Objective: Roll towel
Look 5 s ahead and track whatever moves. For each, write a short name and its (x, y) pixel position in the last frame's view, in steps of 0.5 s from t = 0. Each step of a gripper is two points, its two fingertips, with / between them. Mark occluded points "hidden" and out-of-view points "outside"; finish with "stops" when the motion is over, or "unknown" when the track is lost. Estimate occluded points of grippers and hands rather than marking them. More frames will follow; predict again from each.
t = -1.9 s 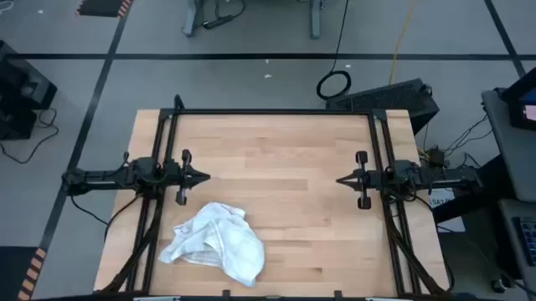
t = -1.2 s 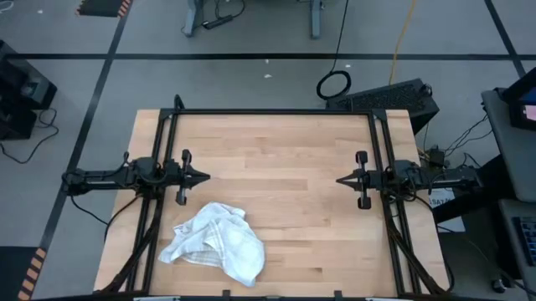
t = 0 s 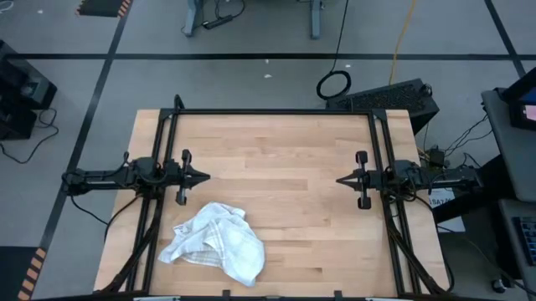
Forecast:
white towel: (219, 242) (219, 242) (219, 242) (219, 242) (219, 242) (219, 242) (219, 242) (219, 242) (219, 241) (236, 231) (250, 211)
robot's left gripper: (211, 178)/(211, 179) (211, 177)/(211, 178) (199, 162)/(199, 162) (190, 135)/(190, 136) (216, 156)/(216, 161) (222, 174)/(222, 180) (230, 192)/(231, 204) (242, 206)/(241, 216) (242, 213)/(240, 220) (252, 201)/(252, 202) (248, 163)/(248, 164)
robot's right gripper: (336, 181)/(336, 181) (336, 173)/(336, 173) (336, 169)/(336, 169) (336, 169)/(336, 169) (338, 166)/(338, 166) (339, 158)/(339, 158) (312, 184)/(312, 184) (301, 194)/(301, 194) (298, 196)/(298, 196) (292, 196)/(292, 196) (276, 188)/(276, 188)

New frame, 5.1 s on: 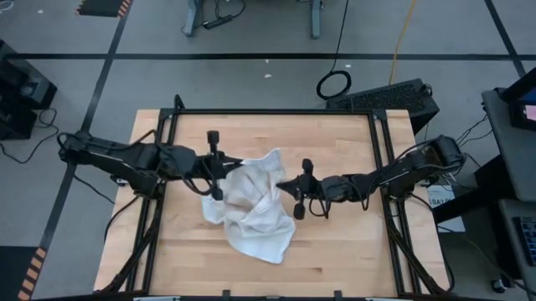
robot's left gripper: (246, 162)/(246, 162) (247, 174)/(247, 174) (254, 177)/(254, 177) (261, 169)/(261, 169) (258, 162)/(259, 172) (258, 191)/(256, 207) (275, 183)/(276, 197) (287, 184)/(286, 195) (276, 187)/(276, 187) (273, 184)/(273, 185) (271, 185)/(271, 186)
robot's right gripper: (277, 185)/(277, 185) (285, 208)/(285, 200) (283, 202)/(281, 194) (280, 193)/(278, 188) (281, 187)/(281, 187) (293, 174)/(293, 174) (296, 176)/(296, 176) (296, 180)/(296, 180) (299, 184)/(299, 182) (296, 212)/(299, 198) (287, 209)/(289, 202)

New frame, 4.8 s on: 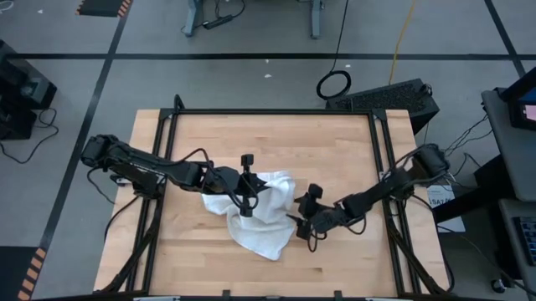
white towel: (256, 209) (255, 209) (259, 207) (260, 207) (260, 207) (263, 205) (274, 201) (284, 199) (283, 206) (282, 212) (283, 213)
robot's left gripper: (272, 184)/(272, 185) (270, 185)/(270, 186) (247, 183)/(249, 193) (214, 185)/(221, 194) (204, 189)/(208, 196) (211, 190)/(211, 190) (226, 171)/(226, 171) (238, 170)/(241, 175) (253, 194)/(255, 202) (245, 180)/(247, 189) (237, 181)/(238, 189)
robot's right gripper: (287, 213)/(291, 200) (290, 207)/(290, 206) (308, 186)/(308, 186) (315, 184)/(315, 184) (315, 186)/(315, 186) (317, 186)/(317, 186) (329, 161)/(329, 161) (330, 156)/(330, 156) (326, 174)/(326, 174) (330, 199)/(330, 199) (328, 199)/(328, 199)

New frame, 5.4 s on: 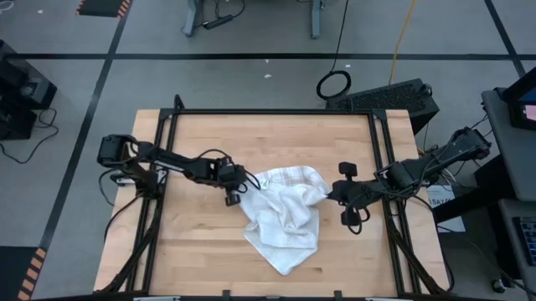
white towel: (283, 213) (274, 196) (264, 170) (277, 232) (282, 229) (282, 208) stops
robot's left gripper: (239, 182)/(239, 183) (240, 139)/(240, 139) (218, 169)/(218, 169) (219, 156)/(219, 156) (234, 179)/(234, 179) (234, 165)/(234, 165) (253, 167)/(257, 177) (266, 160)/(270, 179) (290, 171)/(290, 188) (284, 177)/(284, 177) (264, 195)/(264, 195)
robot's right gripper: (327, 197)/(327, 197) (326, 151)/(326, 151) (321, 171)/(321, 171) (333, 215)/(333, 215) (328, 195)/(328, 195) (330, 157)/(330, 157) (304, 168)/(304, 168) (295, 164)/(295, 164) (293, 168)/(293, 168) (297, 174)/(297, 174) (318, 190)/(319, 184)

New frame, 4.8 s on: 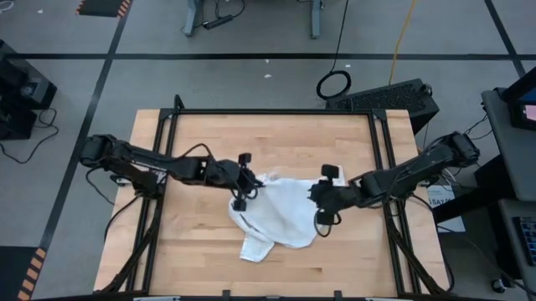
white towel: (281, 211) (281, 212) (279, 215) (279, 215) (274, 209) (263, 194) (273, 201) (278, 196) (276, 198) (276, 200) (272, 200)
robot's left gripper: (265, 186)/(265, 186) (258, 208)/(258, 208) (246, 211)/(246, 212) (247, 209)/(246, 209) (255, 185)/(255, 186) (240, 139)/(241, 140) (261, 180)/(261, 180) (253, 207)/(252, 208) (252, 204)/(251, 214) (271, 166)/(272, 186) (300, 180)/(296, 194)
robot's right gripper: (309, 196)/(310, 190) (328, 189)/(329, 183) (330, 184)/(330, 178) (332, 184)/(331, 180) (332, 185)/(332, 185) (325, 184)/(325, 183) (332, 166)/(332, 166) (324, 147)/(324, 147) (315, 165)/(315, 165) (314, 179)/(314, 179) (307, 191)/(307, 191)

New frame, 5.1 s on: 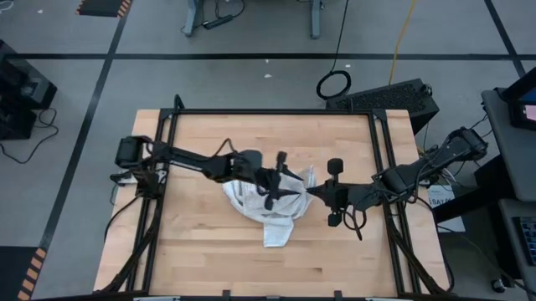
white towel: (271, 200) (272, 200) (273, 204) (275, 208) (275, 211) stops
robot's left gripper: (304, 180)/(300, 192) (301, 189)/(301, 190) (287, 212)/(281, 222) (276, 203)/(275, 214) (266, 221)/(265, 228) (263, 223)/(263, 224) (265, 221)/(265, 225) (262, 230)/(262, 231) (262, 199)/(262, 199) (259, 208)/(259, 209) (259, 208)/(259, 209)
robot's right gripper: (307, 189)/(307, 189) (316, 166)/(316, 166) (321, 168)/(321, 168) (320, 178)/(320, 178) (321, 178)/(321, 178) (323, 177)/(323, 177) (324, 177)/(324, 177) (325, 173)/(325, 173) (323, 189)/(324, 186) (335, 217)/(335, 206) (347, 221)/(351, 207)

